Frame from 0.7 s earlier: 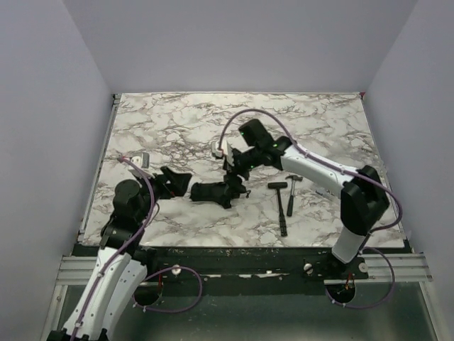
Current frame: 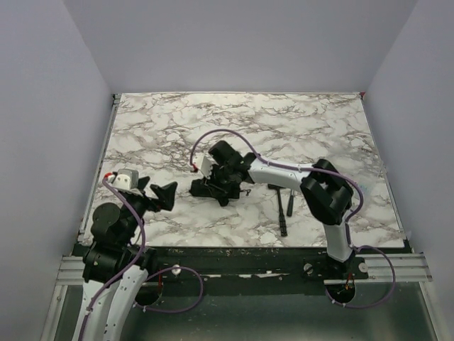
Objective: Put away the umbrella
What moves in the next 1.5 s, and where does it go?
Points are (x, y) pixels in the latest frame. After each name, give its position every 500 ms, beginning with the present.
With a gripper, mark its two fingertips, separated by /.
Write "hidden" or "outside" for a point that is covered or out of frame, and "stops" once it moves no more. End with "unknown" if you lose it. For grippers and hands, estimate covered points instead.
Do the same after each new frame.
folded black umbrella: (215, 190) (243, 149) (243, 157) (241, 158)
robot's left gripper: (149, 177)/(175, 181) (149, 177)/(175, 182) (150, 177)/(175, 182) (170, 173)/(190, 178)
robot's right gripper: (214, 192)/(215, 185) (238, 149)/(243, 148) (240, 148)/(253, 153) (270, 140)/(288, 129)

